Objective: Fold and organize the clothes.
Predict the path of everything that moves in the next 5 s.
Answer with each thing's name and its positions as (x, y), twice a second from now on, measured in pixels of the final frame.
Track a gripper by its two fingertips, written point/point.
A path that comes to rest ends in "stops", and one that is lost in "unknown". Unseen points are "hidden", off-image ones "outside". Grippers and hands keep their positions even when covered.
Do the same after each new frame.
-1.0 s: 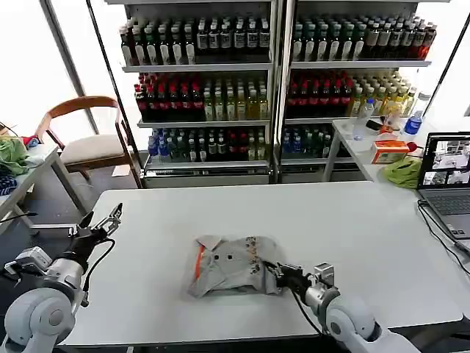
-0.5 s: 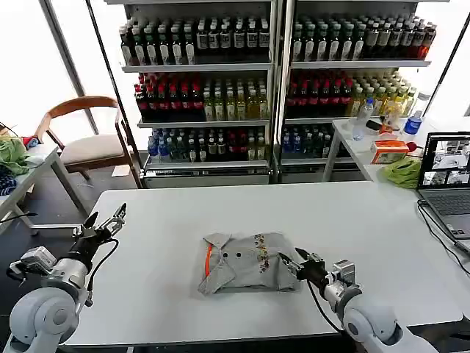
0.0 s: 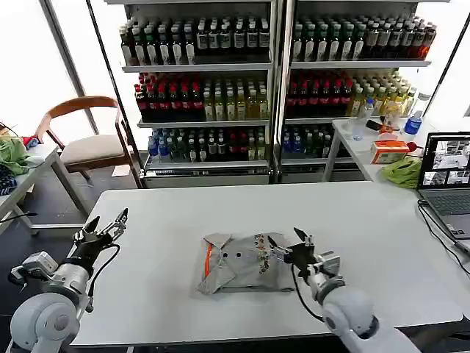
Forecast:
robot's left gripper: (100, 214)/(124, 207) (99, 220)/(123, 212) (101, 221)/(125, 213) (100, 220)/(124, 212) (102, 220)/(126, 212) (101, 220)/(125, 213) (99, 218)/(123, 211) (93, 219)/(118, 212) (96, 227)/(124, 224) (98, 227)/(128, 227) (100, 227)/(131, 227)
robot's right gripper: (274, 240)/(296, 232) (245, 242)/(267, 233) (246, 255)/(267, 244) (243, 250)/(265, 239) (256, 241)/(278, 232) (263, 244)/(285, 235) (262, 236)/(284, 228) (244, 224)/(268, 216) (278, 231)/(304, 225) (311, 242)/(338, 238) (315, 245)/(342, 242)

